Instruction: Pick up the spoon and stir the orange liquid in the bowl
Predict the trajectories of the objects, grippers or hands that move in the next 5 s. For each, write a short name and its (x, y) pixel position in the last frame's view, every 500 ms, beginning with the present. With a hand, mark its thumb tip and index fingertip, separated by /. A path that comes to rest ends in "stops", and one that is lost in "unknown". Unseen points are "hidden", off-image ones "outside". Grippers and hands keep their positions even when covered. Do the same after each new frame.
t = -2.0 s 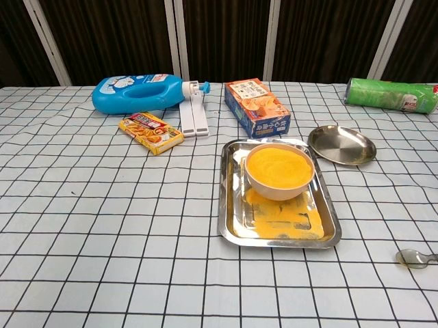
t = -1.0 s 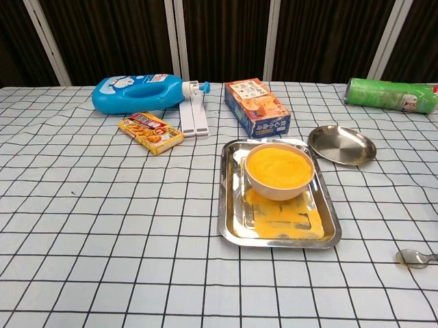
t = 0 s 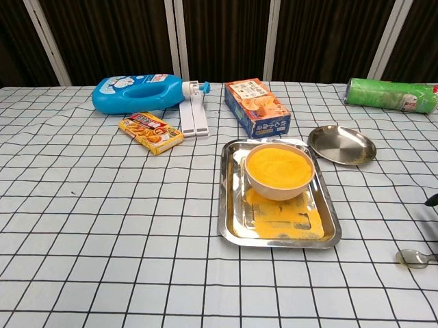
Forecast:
metal spoon: (428, 259) (428, 259) (428, 259) (429, 258) (420, 225) (383, 176) (319, 158) (302, 157) (293, 157) (291, 165) (294, 165)
five-fingered robot hand: outside (437, 263)/(437, 246) (437, 264)/(437, 248) outside outside (407, 181)/(405, 173) (341, 163)/(340, 155) (323, 160)/(321, 153) (317, 156)/(313, 147) (326, 154)/(311, 135) (339, 172)/(318, 161)

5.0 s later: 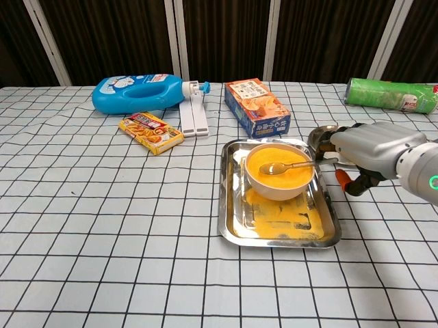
five-fingered robot hand: (339, 172)/(318, 161) (335, 176)/(317, 166) (327, 174)/(308, 152) (324, 167)/(308, 149) (333, 175)/(316, 154) (332, 170)/(315, 150) (322, 163)/(310, 149) (323, 163)/(314, 154) (325, 168)/(317, 160) (325, 169)/(319, 162) (324, 170)/(318, 164)

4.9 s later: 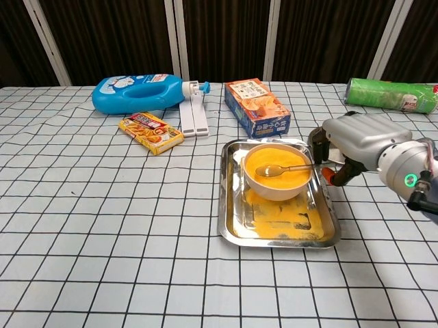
metal spoon: (291, 168) (291, 169) (293, 170) (295, 171) (297, 169) (298, 167) (298, 155) (298, 142) (301, 133) (307, 134) (306, 142)
five-fingered robot hand: (324, 170)/(318, 163) (323, 172)/(318, 165) (324, 170)/(319, 165) (326, 170)/(321, 165) (327, 168)/(324, 163) (330, 165)/(326, 161) (331, 151)/(326, 146) (329, 129)/(323, 124) (330, 114)/(323, 109) (334, 117)/(328, 112) (332, 128)/(326, 121)

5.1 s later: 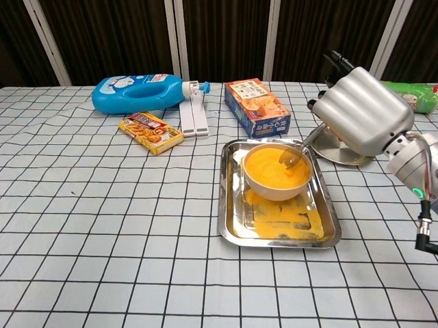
metal spoon: (305, 143) (293, 137) (310, 143) (298, 152) (298, 148) (304, 146) (300, 140) (290, 146) (283, 152) (301, 150) (292, 145)
five-fingered robot hand: (331, 129)/(324, 122) (320, 120)/(314, 113) (336, 128)/(329, 121) (322, 137)/(314, 131) (312, 127)/(304, 121) (318, 124)/(310, 119) (315, 118)/(308, 113) (305, 123)/(298, 118) (300, 131)/(292, 125) (322, 131)/(315, 124) (312, 124)/(305, 118)

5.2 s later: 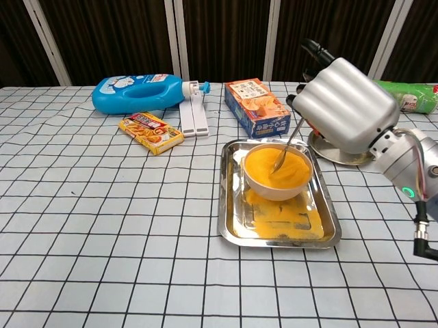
metal spoon: (289, 143) (283, 155) (292, 156) (302, 151) (304, 145) (304, 144) (308, 146) (305, 148) (296, 149) (296, 138) (310, 148)
five-fingered robot hand: (308, 122)/(301, 115) (302, 138)/(294, 133) (314, 139)/(307, 134) (323, 134)/(316, 128) (323, 126)/(316, 120) (319, 124)/(312, 118) (323, 126)/(316, 121) (319, 130)/(311, 125) (308, 131)/(300, 125) (311, 117)/(303, 112) (323, 129)/(316, 124)

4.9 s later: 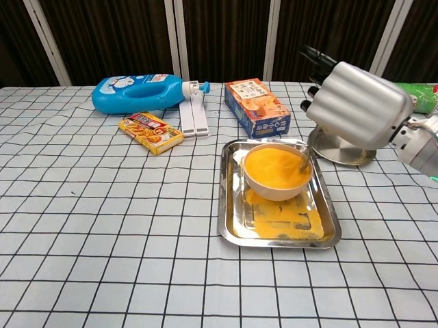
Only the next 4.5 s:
metal spoon: (312, 146) (301, 152) (296, 143) (303, 141) (302, 137) (322, 107) (376, 100) (382, 131) (363, 135) (354, 140)
five-fingered robot hand: (325, 126)/(318, 121) (316, 134)/(308, 129) (310, 120)/(302, 115) (314, 121)/(307, 116) (315, 115)/(307, 110) (345, 82)/(338, 77) (407, 79)/(401, 75) (412, 114)/(407, 110) (391, 122)/(387, 118) (385, 126)/(372, 98)

